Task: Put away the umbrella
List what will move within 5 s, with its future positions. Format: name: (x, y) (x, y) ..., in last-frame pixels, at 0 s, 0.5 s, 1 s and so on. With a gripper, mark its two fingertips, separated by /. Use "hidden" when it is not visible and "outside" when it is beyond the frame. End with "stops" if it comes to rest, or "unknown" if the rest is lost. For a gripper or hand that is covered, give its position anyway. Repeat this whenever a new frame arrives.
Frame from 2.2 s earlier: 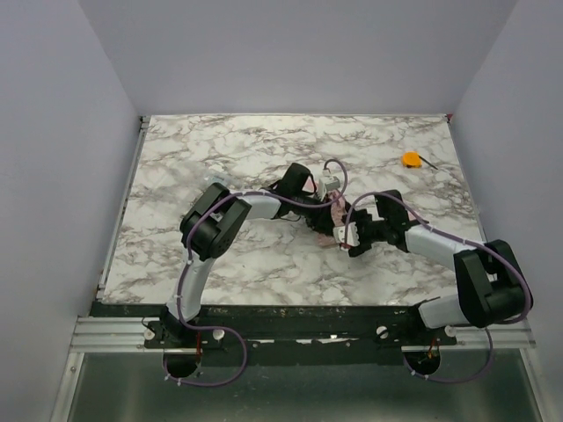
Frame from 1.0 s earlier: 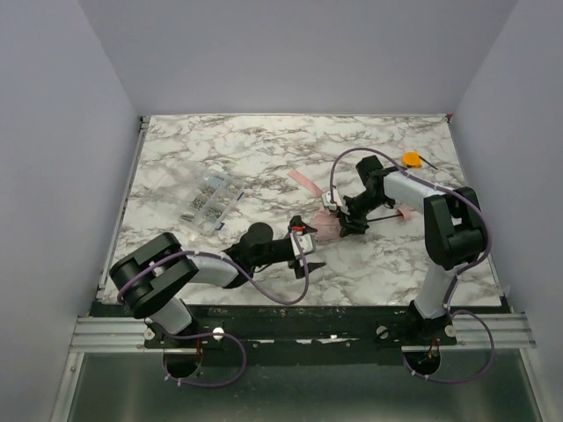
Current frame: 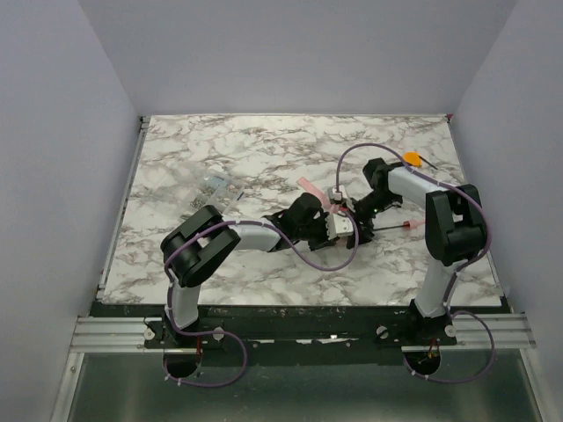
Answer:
pink folding umbrella: (348, 229) (347, 223) (346, 223) (346, 224) (341, 229) (341, 230) (341, 235) (343, 235) (344, 234) (340, 237) (337, 240)
robot's left gripper: (332, 238)/(333, 243) (329, 234)/(330, 237) (328, 232)/(330, 234) (326, 237)/(328, 238) (295, 229)/(311, 239) (289, 237)/(302, 260) (316, 230)/(322, 261) (325, 245)/(325, 249) (324, 238)/(326, 242) (323, 239)/(324, 242) (321, 246)/(322, 248)
robot's right gripper: (347, 246)/(343, 228) (363, 240)/(359, 209) (344, 254)/(338, 225) (340, 237)/(338, 219) (337, 238)/(335, 231) (336, 243)/(334, 235) (336, 248)/(334, 241) (337, 251)/(335, 241) (354, 229)/(355, 201) (343, 248)/(338, 217) (336, 255)/(329, 225)

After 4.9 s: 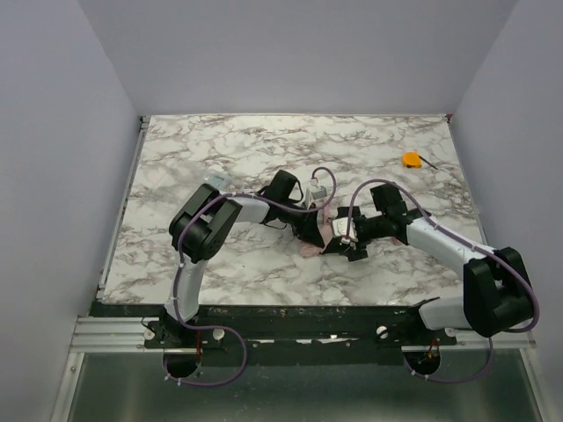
pink folding umbrella: (338, 239) (336, 241) (334, 241) (334, 240) (334, 243) (341, 249) (350, 244) (359, 238) (361, 237) (358, 239) (352, 244)
robot's left gripper: (321, 245)/(322, 247) (321, 248)/(323, 249) (316, 246)/(323, 247) (285, 232)/(302, 246) (303, 249)/(313, 279) (322, 238)/(326, 266) (339, 251)/(340, 255) (343, 244)/(344, 248) (343, 243)/(344, 248) (343, 243)/(344, 248) (332, 242)/(336, 250)
robot's right gripper: (339, 253)/(332, 222) (336, 257)/(330, 229) (329, 243)/(328, 240) (328, 243)/(327, 241) (330, 246)/(330, 243) (334, 254)/(333, 251) (348, 251)/(347, 233) (367, 245)/(364, 214) (364, 250)/(359, 220) (359, 244)/(357, 236) (355, 251)/(352, 241)

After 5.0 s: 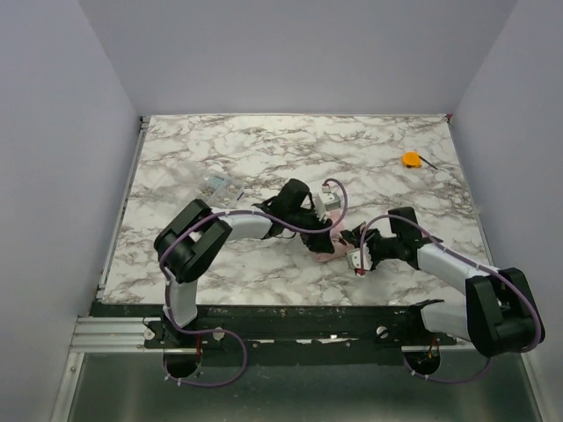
pink folding umbrella: (352, 244) (352, 245) (352, 243) (355, 240) (356, 239) (361, 236) (359, 230) (354, 229) (354, 229) (352, 226) (348, 226)
robot's left gripper: (330, 242)/(334, 250) (307, 232)/(319, 247) (309, 237)/(316, 262) (327, 237)/(331, 267) (334, 243)/(336, 253) (336, 241)/(337, 246) (332, 239)/(334, 243) (332, 239)/(334, 242) (333, 237)/(334, 240) (330, 234)/(334, 240) (298, 227)/(311, 249)
robot's right gripper: (355, 251)/(352, 241) (356, 250)/(352, 241) (355, 251)/(351, 241) (354, 251)/(350, 242) (354, 251)/(350, 242) (360, 245)/(359, 221) (356, 249)/(351, 217) (351, 244)/(347, 219) (352, 240)/(348, 215) (349, 235)/(346, 222) (349, 237)/(345, 225)

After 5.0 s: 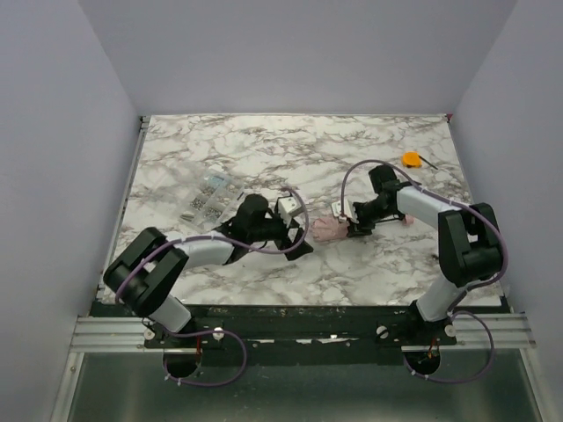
pink folding umbrella: (347, 226) (349, 228) (351, 228) (353, 231) (354, 235) (359, 240) (360, 241) (358, 245) stops
robot's left gripper: (301, 226)/(314, 248) (329, 243)/(334, 276) (336, 227)/(338, 251) (334, 223)/(336, 242) (337, 238)/(338, 249) (337, 245)/(339, 254) (341, 246)/(344, 253) (342, 254)/(344, 258) (338, 255)/(341, 259) (301, 233)/(316, 252) (322, 243)/(328, 275)
robot's right gripper: (349, 237)/(345, 224) (347, 240)/(345, 229) (347, 240)/(344, 229) (347, 244)/(345, 233) (349, 250)/(346, 239) (370, 223)/(373, 199) (359, 263)/(352, 231) (362, 255)/(358, 239) (358, 255)/(355, 245) (355, 256)/(353, 247) (354, 257)/(353, 249)

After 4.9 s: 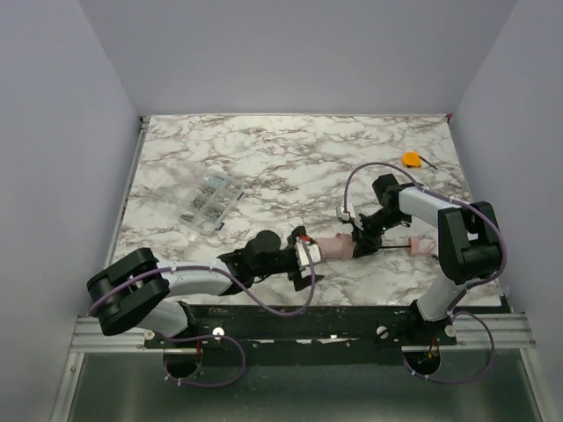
robot's left gripper: (316, 242)/(323, 273) (336, 241)/(336, 260) (333, 244)/(334, 253) (334, 244)/(336, 252) (336, 249)/(338, 254) (334, 254)/(335, 258) (331, 252)/(333, 255) (322, 244)/(328, 251) (300, 238)/(308, 259) (315, 234)/(319, 265) (326, 244)/(325, 268)
robot's right gripper: (354, 257)/(353, 249) (354, 256)/(352, 249) (356, 257)/(354, 237) (366, 243)/(362, 211) (362, 262)/(354, 234) (355, 261)/(350, 245) (353, 261)/(350, 247) (350, 262)/(348, 250) stops

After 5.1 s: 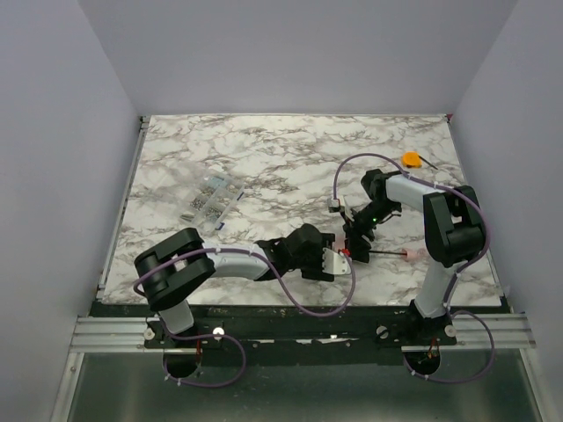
pink folding umbrella: (348, 251) (348, 250) (348, 250) (348, 250) (348, 249) (350, 246) (351, 241) (352, 238) stops
robot's left gripper: (327, 243)/(326, 267) (326, 244)/(326, 266) (328, 233)/(329, 261) (326, 228)/(328, 257) (332, 240)/(332, 255) (331, 244)/(332, 251) (333, 238)/(334, 246) stops
robot's right gripper: (348, 259)/(346, 250) (348, 259)/(346, 250) (348, 259)/(346, 250) (348, 259)/(346, 250) (348, 259)/(346, 250) (349, 254)/(347, 242) (361, 246)/(356, 217) (355, 249)/(350, 219) (349, 247)/(345, 221) (345, 242)/(342, 218) (347, 247)/(344, 223)

